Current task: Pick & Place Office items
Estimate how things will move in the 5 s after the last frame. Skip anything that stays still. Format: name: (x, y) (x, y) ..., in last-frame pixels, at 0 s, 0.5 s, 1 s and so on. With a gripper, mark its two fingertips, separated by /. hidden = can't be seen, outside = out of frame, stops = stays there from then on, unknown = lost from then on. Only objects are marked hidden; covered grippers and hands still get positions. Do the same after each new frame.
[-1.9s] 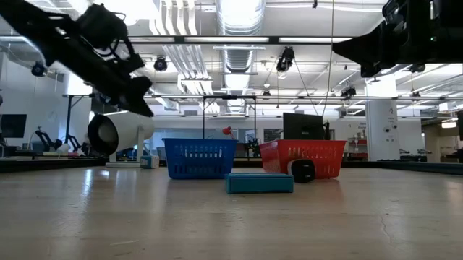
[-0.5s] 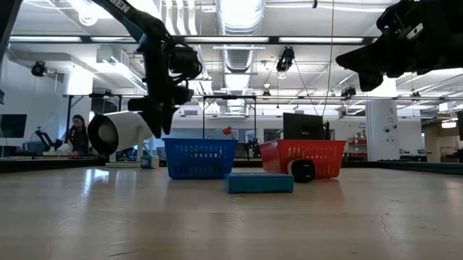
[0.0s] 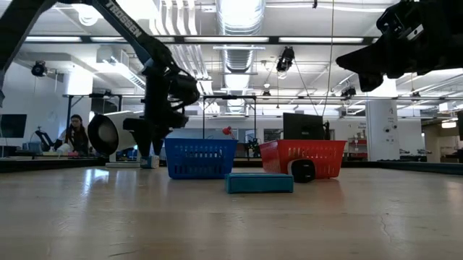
small white and blue box: (150, 162) (149, 162) (156, 151) (169, 106) (162, 62) (164, 55) (222, 57) (286, 107) (305, 135) (307, 140) (307, 143)
robot's left gripper: (157, 155)/(144, 159) (152, 167)/(142, 171) (150, 169)/(144, 171) (181, 119)/(180, 119) (165, 55)/(164, 49) (162, 68)/(161, 62) (224, 57)/(223, 51) (288, 106)/(291, 103) (309, 142)/(312, 144) (307, 140)/(313, 144) (274, 68)/(278, 65)
robot's right gripper: (337, 62)/(337, 62) (337, 62)/(337, 62) (337, 62)/(337, 62) (337, 64)/(337, 64) (337, 61)/(337, 61) (336, 62)/(336, 62) (336, 62)/(336, 62) (336, 63)/(336, 63) (336, 64)/(336, 64) (336, 64)/(336, 64) (338, 73)/(338, 73)

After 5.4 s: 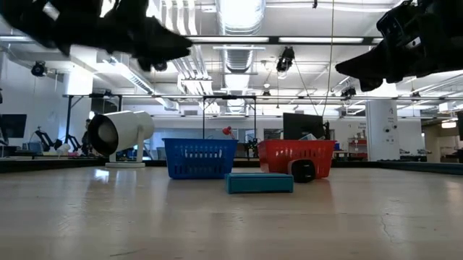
robot's left gripper: (192, 52)/(193, 44) (163, 67)/(163, 66) (159, 77)/(159, 77) (159, 80)/(159, 80) (158, 81)/(158, 81) (151, 80)/(151, 79) (150, 82)/(150, 81) (151, 78)/(151, 77) (151, 81)/(151, 80) (151, 83)/(151, 83) (151, 85)/(151, 85)
robot's right gripper: (336, 68)/(336, 68) (331, 63)/(331, 63) (331, 61)/(331, 61) (328, 76)/(328, 76) (317, 71)/(317, 71) (330, 35)/(330, 35) (327, 54)/(327, 54) (327, 53)/(327, 53) (326, 54)/(326, 54) (324, 55)/(324, 55) (297, 74)/(297, 74)

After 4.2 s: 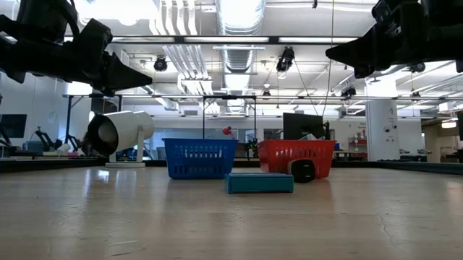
teal rectangular box: (259, 183) (259, 183) (259, 183) (259, 183) (259, 183) (259, 183) (247, 103) (264, 46) (325, 21) (362, 9) (360, 18)
robot's left gripper: (151, 81)/(151, 81) (151, 83)/(151, 83) (152, 88)/(152, 88) (151, 92)/(151, 92) stops
robot's right gripper: (326, 54)/(326, 54) (317, 58)/(317, 58) (284, 78)/(284, 78) (255, 82)/(247, 90) (259, 169)/(244, 164) (273, 191)/(255, 183) (281, 182)/(267, 180) outside outside (363, 6)/(355, 15) (361, 19)/(355, 27)

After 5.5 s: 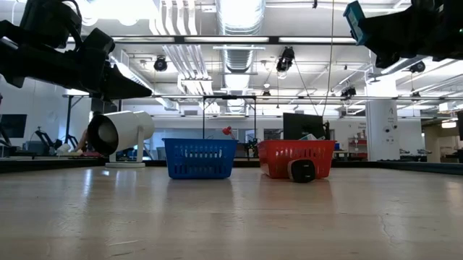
teal rectangular box: (357, 23) (354, 23) (350, 23) (340, 25) (328, 25) (308, 31) (280, 48) (259, 63) (235, 75) (212, 108) (190, 147)
robot's right gripper: (358, 25)/(352, 32) (358, 23)/(351, 31) (353, 24)/(347, 32) (342, 25)/(336, 33) (331, 29)/(326, 36) (311, 32)/(307, 38) (283, 48)/(281, 52) (261, 72)/(261, 74) (241, 77)/(243, 82) (200, 104)/(203, 104) (195, 145)/(200, 142)

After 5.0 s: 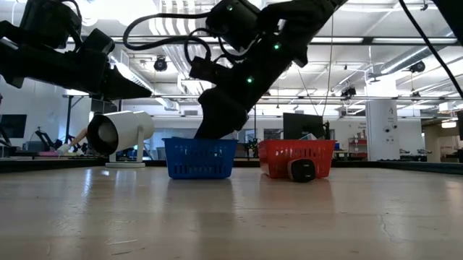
teal rectangular box: (190, 147) (196, 165) (197, 168) (197, 168) (197, 168) (197, 168) (197, 168) (198, 168) (201, 168) (207, 168) (212, 168)
blue plastic basket: (200, 158) (200, 158) (200, 158) (200, 158) (200, 158) (200, 158) (200, 158) (201, 158) (204, 158) (210, 158) (215, 158)
robot's left gripper: (150, 94)/(150, 94) (150, 94)/(150, 94) (150, 94)/(150, 94) (150, 94)/(150, 94) (150, 95)/(150, 95) (150, 96)/(150, 96) (147, 102)/(148, 102) (169, 122)/(170, 122) (182, 147)/(182, 147) stops
robot's right gripper: (195, 145)/(200, 142) (199, 141)/(205, 136) (236, 49)/(238, 55) (323, 47)/(322, 52) (351, 35)/(351, 35) (356, 35)/(356, 35) (358, 31)/(358, 31) stops

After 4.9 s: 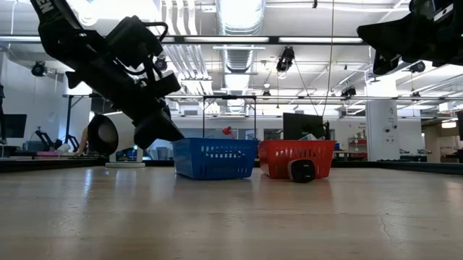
teal rectangular box: (212, 168) (212, 168) (212, 168) (213, 168) (215, 169) (217, 169) (221, 170) (225, 171) (229, 172) stops
blue plastic basket: (215, 158) (215, 158) (215, 158) (217, 158) (218, 159) (220, 159) (223, 159) (228, 159) (232, 159) stops
robot's left gripper: (185, 141)/(185, 142) (164, 154)/(164, 154) (172, 160)/(172, 161) (183, 167)/(183, 167) (189, 163)/(189, 163) (184, 163)/(184, 163) (189, 158)/(189, 158) (195, 153)/(195, 153) (199, 152)/(199, 152) (202, 140)/(202, 143) (201, 144)/(198, 152)

